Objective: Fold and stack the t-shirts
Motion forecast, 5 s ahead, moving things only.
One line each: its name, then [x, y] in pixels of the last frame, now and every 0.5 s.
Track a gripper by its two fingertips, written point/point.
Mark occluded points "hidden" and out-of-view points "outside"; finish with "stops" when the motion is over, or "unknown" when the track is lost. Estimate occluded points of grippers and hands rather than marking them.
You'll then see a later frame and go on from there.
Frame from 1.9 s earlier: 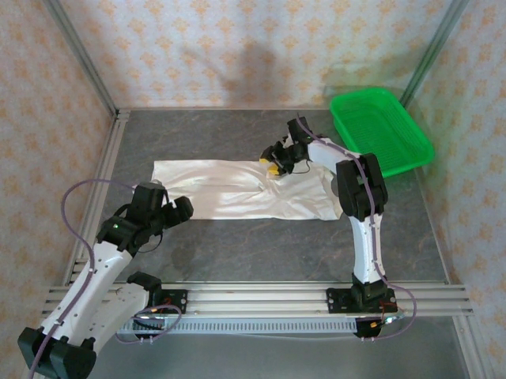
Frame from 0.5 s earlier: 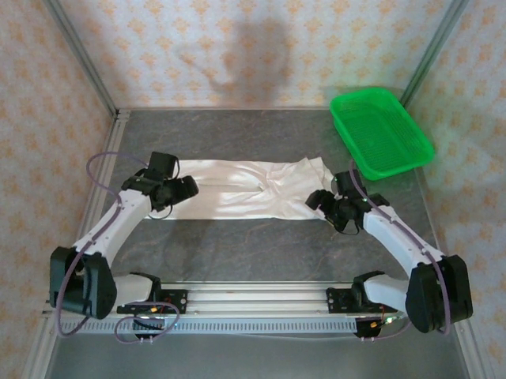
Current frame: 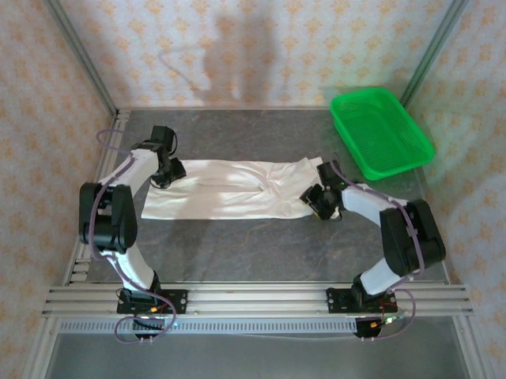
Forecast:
white t-shirt with black print: [242, 189] [234, 180] [229, 182] [245, 192] [245, 192] [255, 192] [264, 192] [274, 192] stops
robot's left gripper: [169, 181]/[179, 176] [162, 199]/[170, 195] [185, 226]/[193, 221] [216, 238]/[228, 232] [220, 221]/[234, 219] [246, 230]/[259, 230] [277, 229]/[292, 226] [241, 233]/[262, 228] [237, 249]/[252, 245] [240, 254]/[252, 250] [235, 262]/[247, 259]
robot's right gripper: [305, 201]/[315, 211] [299, 167]/[310, 176] [286, 136]/[298, 146] [291, 133]/[308, 144] [304, 147]/[324, 160] [309, 170]/[329, 182] [324, 185]/[343, 201] [301, 230]/[320, 244] [302, 262]/[320, 271] [301, 263]/[316, 271] [300, 264]/[314, 271]

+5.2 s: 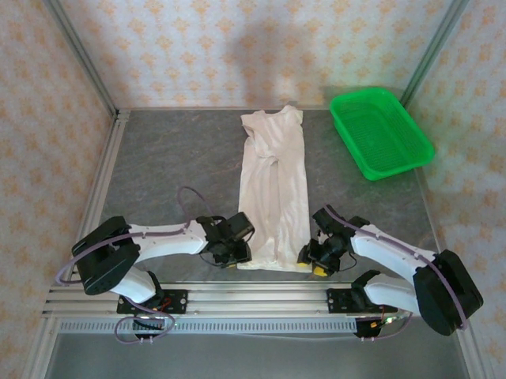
white t-shirt with black print: [274, 192] [274, 192] [273, 194] [270, 199] [266, 201] [267, 187] [267, 181] [266, 174] stops
robot's left gripper: [236, 262]/[247, 260] [243, 261]/[246, 260] [249, 255]/[249, 255] [237, 266]/[237, 266] [232, 271]/[232, 271] [234, 230]/[234, 230] [231, 197]/[231, 197] [237, 182]/[237, 182] [235, 177]/[235, 177] [237, 174]/[237, 174] [238, 171]/[241, 170]
robot's right gripper: [301, 265]/[314, 271] [309, 269]/[311, 270] [304, 264]/[304, 264] [306, 269]/[306, 269] [302, 267]/[303, 267] [294, 223]/[295, 223] [301, 189]/[301, 189] [302, 176]/[302, 176] [300, 175]/[300, 175] [298, 174]/[298, 174] [295, 167]/[300, 169]

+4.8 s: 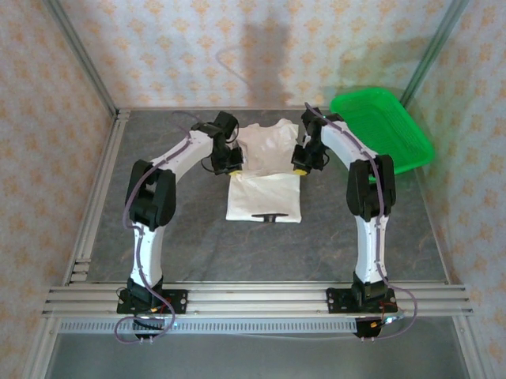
white t-shirt with black print: [266, 173] [266, 173] [266, 173] [266, 173] [266, 173] [266, 173] [266, 173] [268, 175] [271, 186] [268, 207] [266, 204]
robot's left gripper: [237, 171]/[237, 171] [224, 161]/[240, 154] [212, 177]/[228, 168] [221, 216]/[237, 206] [226, 218]/[240, 208] [229, 222]/[241, 213] [230, 222]/[239, 215] [239, 212]/[239, 212] [237, 228]/[237, 228] [234, 248]/[234, 248] [236, 230]/[236, 230]
robot's right gripper: [298, 173]/[298, 173] [298, 154]/[306, 158] [301, 175]/[315, 184] [297, 210]/[308, 222] [290, 213]/[300, 224] [290, 213]/[300, 224] [290, 215]/[296, 222] [293, 215]/[294, 215] [297, 226]/[298, 226] [296, 247]/[296, 247] [290, 228]/[290, 228]

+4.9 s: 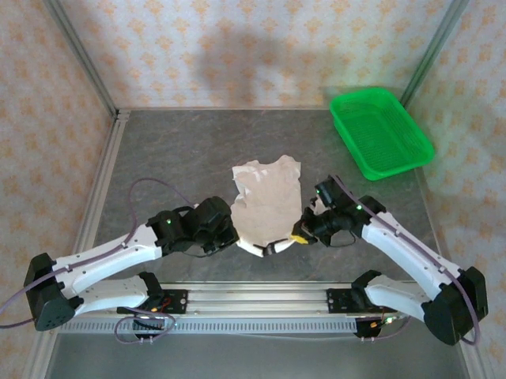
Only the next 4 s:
white t-shirt with black print: [266, 206] [266, 194] [266, 187] [266, 186] stops
robot's left gripper: [236, 238]/[236, 238] [236, 198]/[236, 198] [238, 176]/[238, 176] [240, 173]/[240, 173] [237, 165]/[249, 156] [213, 140]/[228, 129] [148, 170]/[177, 157] [126, 202]/[154, 191] [145, 183]/[172, 177]
robot's right gripper: [293, 237]/[293, 237] [289, 199]/[289, 199] [295, 174]/[296, 174] [296, 169]/[297, 169] [292, 159]/[300, 166] [303, 147]/[319, 158] [333, 178]/[359, 188] [357, 184]/[384, 197] [352, 179]/[377, 190]

